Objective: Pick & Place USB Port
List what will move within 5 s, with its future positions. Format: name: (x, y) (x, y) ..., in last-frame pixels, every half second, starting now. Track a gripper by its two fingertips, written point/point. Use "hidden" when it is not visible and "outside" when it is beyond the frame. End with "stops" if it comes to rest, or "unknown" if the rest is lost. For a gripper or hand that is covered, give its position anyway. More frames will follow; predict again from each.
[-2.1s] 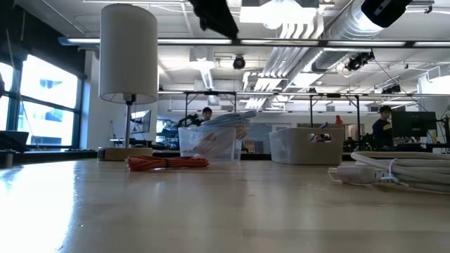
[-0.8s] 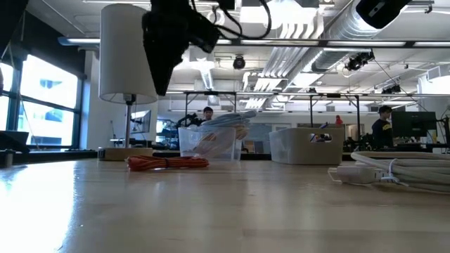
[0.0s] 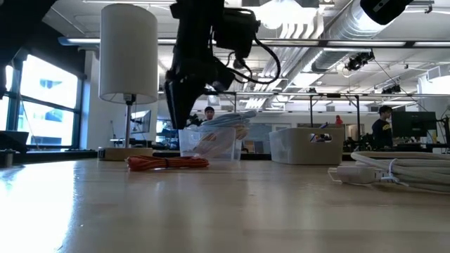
red coiled cable: (168, 163) (168, 163) (166, 163) (163, 163) (161, 162) (195, 97) hidden hidden hidden hidden hidden
robot's left gripper: (172, 129)/(175, 130) (177, 140)/(181, 140) (170, 155)/(173, 157) (168, 165)/(167, 168) (167, 164)/(167, 164) (198, 99)/(198, 99) outside outside outside outside outside

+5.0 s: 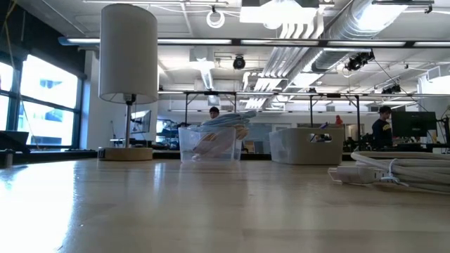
red coiled cable: hidden hidden hidden (335, 11) (323, 35) (310, 75) (310, 106) (314, 129) (315, 138) stops
robot's left gripper: outside outside outside outside outside outside outside (154, 1)/(152, 1) (154, 1)/outside outside outside
robot's right gripper: outside outside outside (323, 2)/(323, 3) (322, 42)/(322, 43) (301, 86)/(302, 87) (306, 109)/(309, 111) (300, 108)/(306, 111) (275, 9)/(269, 24) outside outside

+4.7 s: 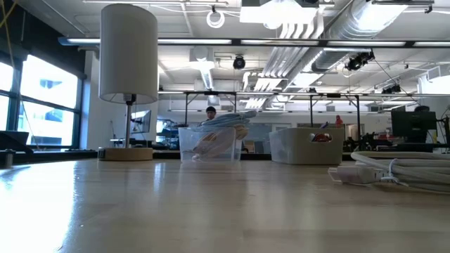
white coiled cable: (406, 171) (406, 171) (406, 171) (407, 171) (407, 170) (407, 170) (400, 164) (385, 134) (347, 54) (292, 10) (241, 58)
robot's right gripper: outside outside outside outside/(427, 26) outside/(433, 92) outside outside (445, 185)/(442, 185) (342, 36)/(341, 37) outside (239, 52)/(239, 53)

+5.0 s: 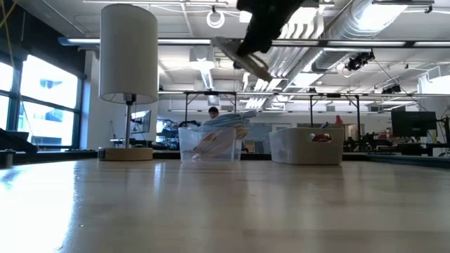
white coiled cable: (241, 58) (238, 86) (234, 109) (229, 115) (225, 115) (222, 115) stops
robot's right gripper: (239, 52)/(239, 53) (229, 87)/(229, 88) (231, 109)/(231, 109) (226, 108)/(226, 109) (226, 102)/(227, 103) (245, 32)/(246, 34) outside outside outside outside outside

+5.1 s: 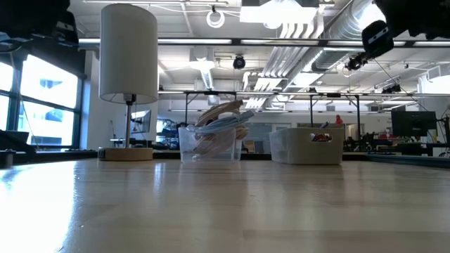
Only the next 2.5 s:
robot's left gripper: outside (64, 9)/(64, 9) (80, 27)/(80, 27) (83, 27)/(83, 27) (107, 42)/(107, 42) (123, 66)/(123, 66)
robot's right gripper: (377, 0)/(377, 0) (366, 38)/(366, 38) (348, 61)/(348, 61) (341, 67)/(341, 67) (341, 66)/(341, 66) (327, 79)/(327, 79)

